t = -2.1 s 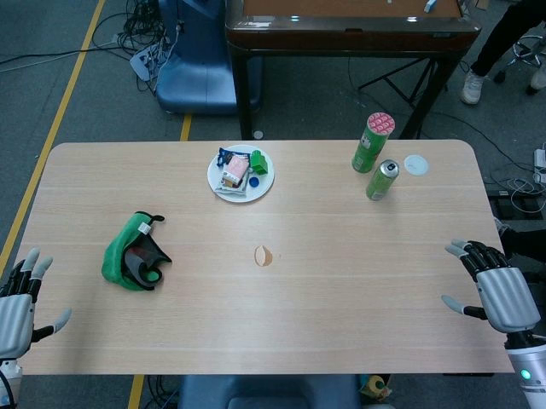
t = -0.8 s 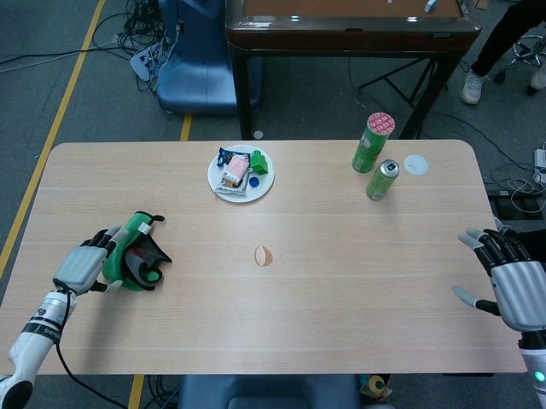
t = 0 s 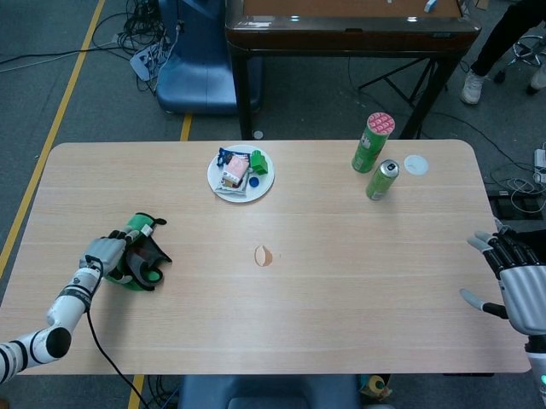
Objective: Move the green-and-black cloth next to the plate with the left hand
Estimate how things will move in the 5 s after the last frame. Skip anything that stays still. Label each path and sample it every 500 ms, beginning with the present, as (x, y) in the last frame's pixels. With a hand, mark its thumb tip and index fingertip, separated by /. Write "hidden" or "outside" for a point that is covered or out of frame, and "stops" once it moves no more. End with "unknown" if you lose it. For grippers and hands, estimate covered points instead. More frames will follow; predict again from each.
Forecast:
green-and-black cloth: (136, 254) (138, 254) (133, 266) (157, 260) (207, 258) (237, 265) (250, 272) (245, 266) (238, 263) (253, 281) (252, 281)
left robot hand: (130, 278)/(140, 233) (136, 267)/(141, 241) (135, 268)/(138, 251) (157, 257)/(163, 242) (206, 255)/(214, 241) (241, 262)/(248, 247) (258, 268)/(264, 253) (247, 259)/(254, 245) (240, 257)/(247, 244) (263, 279)/(269, 263) (257, 279)/(264, 264)

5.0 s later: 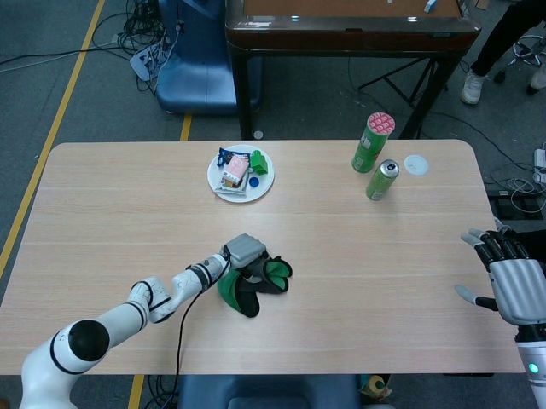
green-and-black cloth: (252, 281) (236, 263) (250, 274) (256, 279) (236, 263) (212, 243) (191, 228) stops
left robot hand: (257, 279)/(264, 264) (239, 258)/(245, 245) (257, 273)/(263, 258) (263, 280)/(269, 264) (237, 258)/(243, 243) (209, 237)/(214, 221) (187, 225)/(195, 205) (182, 225)/(193, 187) (163, 230)/(169, 182) (131, 244)/(131, 200) (91, 267)/(87, 233)
right robot hand: (456, 286)/(462, 236) (454, 286)/(459, 236) (454, 286)/(460, 236) (455, 287)/(461, 236) (455, 287)/(460, 237) (452, 287)/(457, 237) (449, 287)/(453, 237) (447, 285)/(451, 236) (444, 284)/(447, 235) (438, 284)/(439, 235) (430, 286)/(428, 239)

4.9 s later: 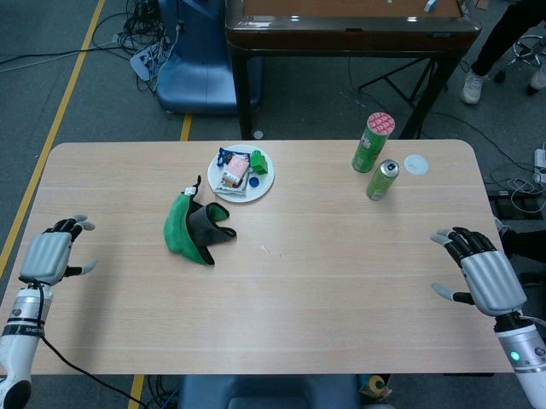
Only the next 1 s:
left robot hand: (96, 261)/(94, 227) (68, 293)/(61, 257) (67, 311)/(58, 275)
right robot hand: (433, 285)/(431, 237) (421, 291)/(418, 248) (425, 292)/(421, 250)

